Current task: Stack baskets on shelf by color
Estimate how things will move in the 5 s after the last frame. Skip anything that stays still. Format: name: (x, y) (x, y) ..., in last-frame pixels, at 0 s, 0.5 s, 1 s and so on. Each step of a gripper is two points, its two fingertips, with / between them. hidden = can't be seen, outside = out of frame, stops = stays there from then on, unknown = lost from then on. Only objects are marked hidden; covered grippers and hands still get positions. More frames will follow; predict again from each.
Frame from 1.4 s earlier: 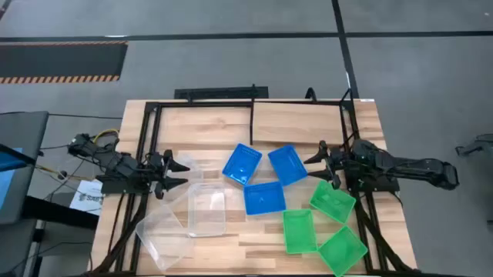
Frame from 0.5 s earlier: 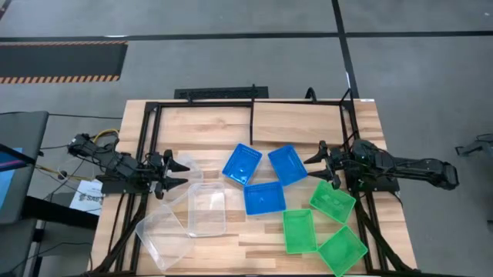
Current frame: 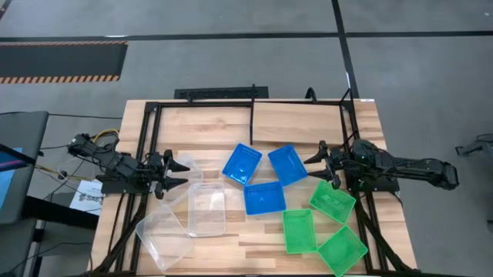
robot's left gripper: (189, 171)/(187, 181) (189, 171)/(187, 181) (189, 172)/(187, 181) (187, 157)/(187, 160) (185, 151)/(186, 153) (183, 149)/(185, 151) (183, 148)/(183, 148) (168, 130)/(163, 129) (169, 129)/(166, 128) stops
robot's right gripper: (307, 174)/(304, 162) (307, 174)/(304, 162) (307, 174)/(304, 162) (307, 174)/(304, 162) (307, 172)/(304, 164) (306, 167)/(303, 161) (307, 158)/(304, 158) (311, 142)/(307, 138) (300, 162)/(308, 158) (297, 167)/(306, 161) (299, 165)/(300, 164)

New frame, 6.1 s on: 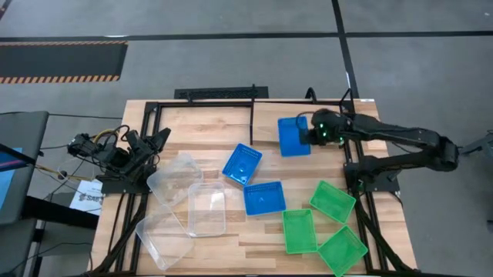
blue plastic basket: (294, 136) (286, 122) (273, 119) (270, 118) stops
blue plastic basket: (264, 198) (264, 198) (264, 198) (264, 198) (264, 198) (264, 198) (264, 198) (264, 198) (265, 197) (268, 183) (270, 149)
robot's right gripper: (306, 138)/(306, 138) (296, 125)/(296, 125) (283, 122)/(283, 122) (278, 120)/(279, 120) (277, 120)/(282, 120) (278, 124)/(284, 123) (273, 169)/(275, 161) (271, 188)/(269, 177) (275, 190)/(275, 184) (279, 180)/(279, 179) (284, 114)/(285, 113)

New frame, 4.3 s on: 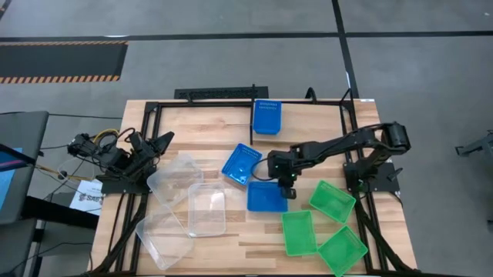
blue plastic basket: (267, 197) (269, 163) (271, 128) (272, 101) (274, 104) (272, 106) (269, 109) (267, 111) (267, 115) stops
robot's right gripper: (279, 187)/(279, 186) (276, 141)/(276, 141) (284, 108)/(286, 108) (282, 116)/(283, 116) (283, 117)/(284, 117) (283, 117)/(284, 117) (280, 120)/(281, 120) (278, 122)/(280, 123) (278, 122)/(282, 123) (273, 119)/(280, 119) (265, 141)/(270, 138)

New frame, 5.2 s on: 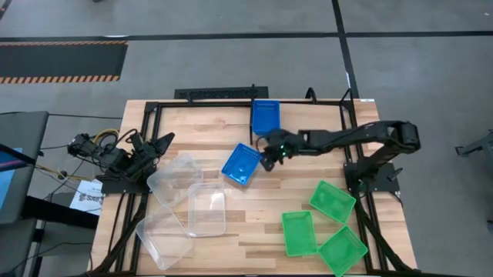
blue plastic basket: (242, 164) (242, 164) (242, 164) (242, 164) (242, 164) (242, 164) (244, 167) (256, 174) (266, 147) (273, 108) (270, 109)
robot's right gripper: (260, 153)/(264, 148) (254, 158)/(258, 153) (250, 157)/(254, 153) (249, 162)/(253, 159) (256, 164)/(260, 164) (257, 159)/(265, 161) (255, 164)/(262, 165) (266, 172)/(266, 172) (281, 126)/(281, 127) (285, 103)/(286, 103) (279, 103)/(280, 103)

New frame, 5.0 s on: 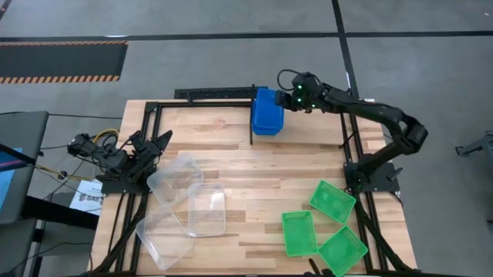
robot's right gripper: (279, 103)/(280, 103) (275, 105)/(276, 105) (278, 103)/(280, 103) (278, 104)/(280, 104) (276, 103)/(282, 104) (283, 100)/(291, 99) (319, 160)/(327, 154) (344, 194)/(350, 187) (340, 194)/(346, 188) (340, 194)/(347, 188) (343, 192)/(344, 192)

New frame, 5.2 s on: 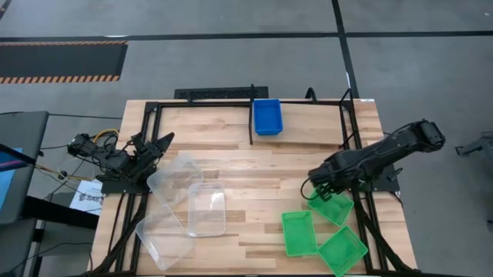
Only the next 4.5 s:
green plastic basket: (330, 204) (330, 204) (330, 204) (318, 172) (307, 139) (302, 117) (298, 118) (296, 117) stops
robot's right gripper: (341, 190)/(342, 189) (335, 192)/(340, 188) (334, 193)/(339, 188) (337, 188)/(338, 187) (319, 144)/(319, 144) (314, 116)/(315, 116) (308, 115)/(309, 115) (304, 114)/(304, 114) (303, 114)/(305, 114) (303, 114)/(310, 114)

